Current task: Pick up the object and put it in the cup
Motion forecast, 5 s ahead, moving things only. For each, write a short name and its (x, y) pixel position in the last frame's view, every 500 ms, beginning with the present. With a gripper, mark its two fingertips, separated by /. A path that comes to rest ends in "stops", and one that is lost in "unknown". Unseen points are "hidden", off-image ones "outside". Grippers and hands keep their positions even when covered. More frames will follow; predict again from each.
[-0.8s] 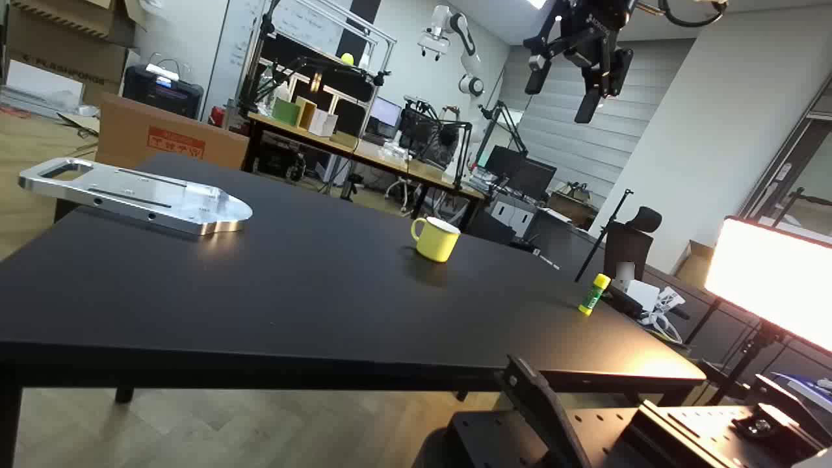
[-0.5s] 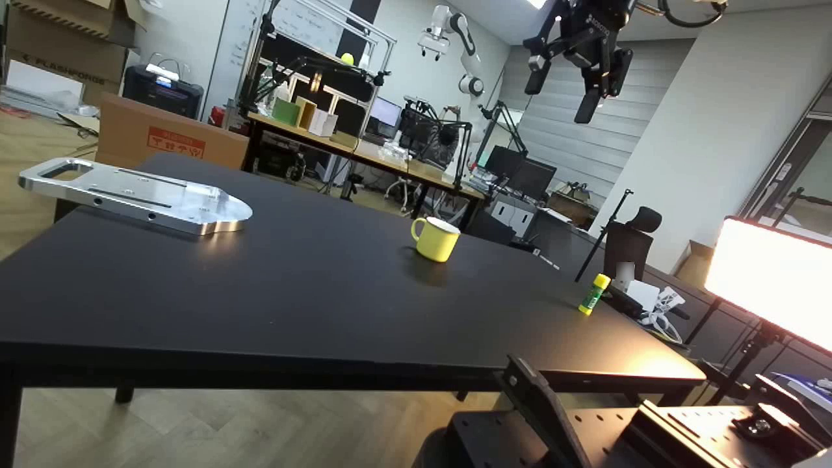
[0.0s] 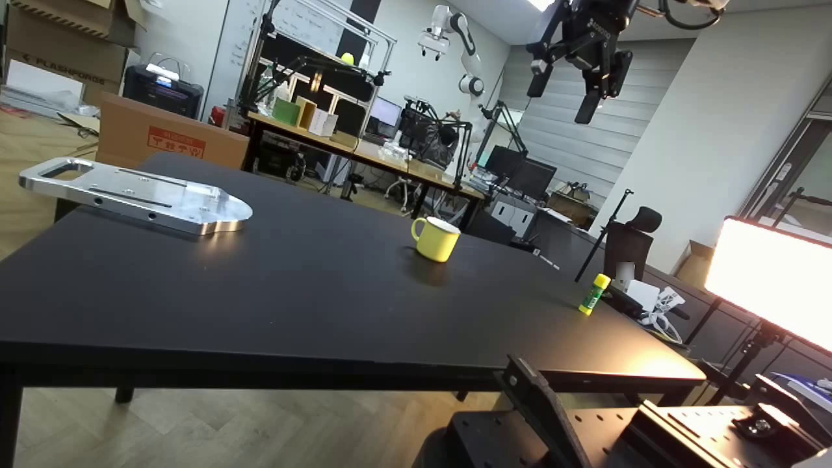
gripper: (578, 122)/(535, 97) (607, 147)/(574, 131) (653, 178)/(620, 164) (682, 183)/(647, 168) (684, 188)/(648, 174) (661, 187)/(630, 170) (647, 232)/(614, 217) (632, 266)/(600, 252) (615, 277)/(584, 262) (611, 286)/(580, 271) (608, 297)/(587, 287)

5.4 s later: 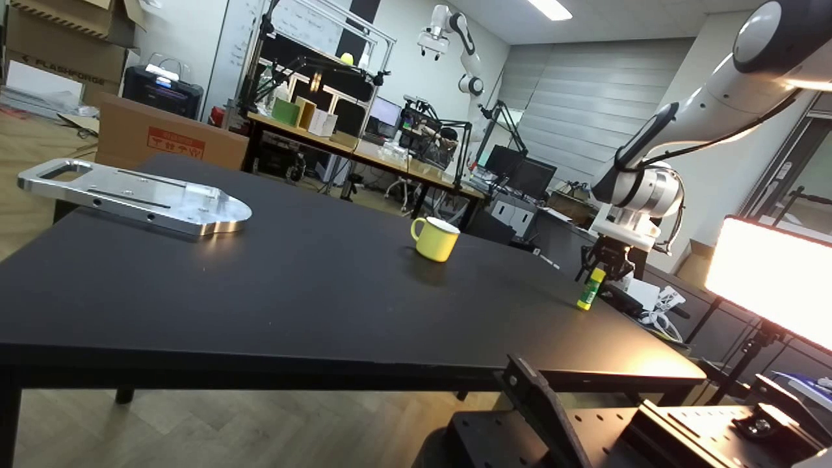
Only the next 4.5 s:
green and yellow glue stick: (591, 289) (563, 234) (523, 193) (512, 186) (505, 184) (496, 185) (470, 198) (455, 214) (447, 224) (441, 232)
gripper: (599, 289)/(588, 284) (572, 235)/(561, 230) (531, 191)/(520, 185) (490, 181)/(478, 174) (496, 183)/(484, 177) (503, 183)/(492, 177) (477, 197)/(466, 192) (460, 212)/(449, 206) (456, 224)/(445, 219) (460, 223)/(441, 214)

